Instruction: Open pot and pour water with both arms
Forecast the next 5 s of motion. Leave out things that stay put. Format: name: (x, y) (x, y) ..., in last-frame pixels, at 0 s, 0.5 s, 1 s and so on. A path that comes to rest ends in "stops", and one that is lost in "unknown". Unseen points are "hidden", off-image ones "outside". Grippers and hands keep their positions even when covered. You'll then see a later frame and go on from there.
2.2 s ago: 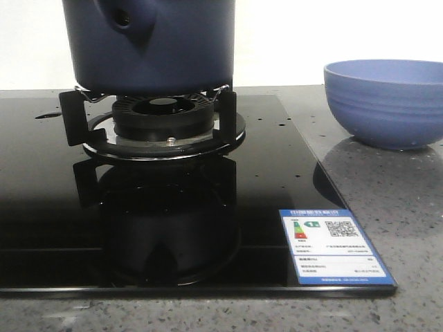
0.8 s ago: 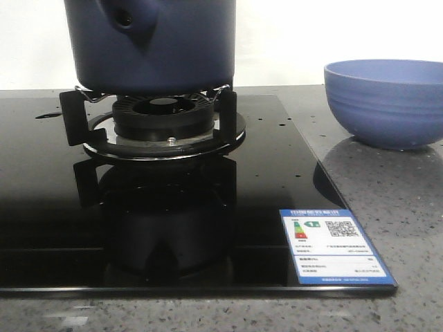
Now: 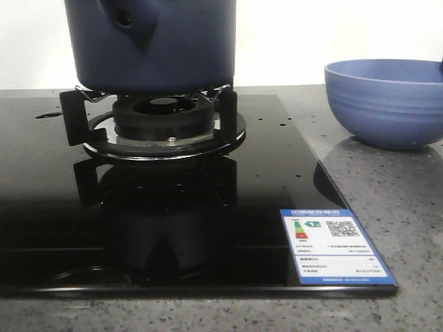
light blue ribbed bowl: (392, 104) (397, 102) hidden hidden hidden hidden hidden hidden hidden hidden (406, 74)

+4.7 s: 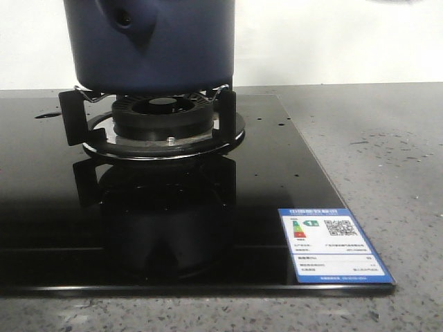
light blue ribbed bowl: hidden (406, 74) (404, 88) (402, 101) (401, 109) stops

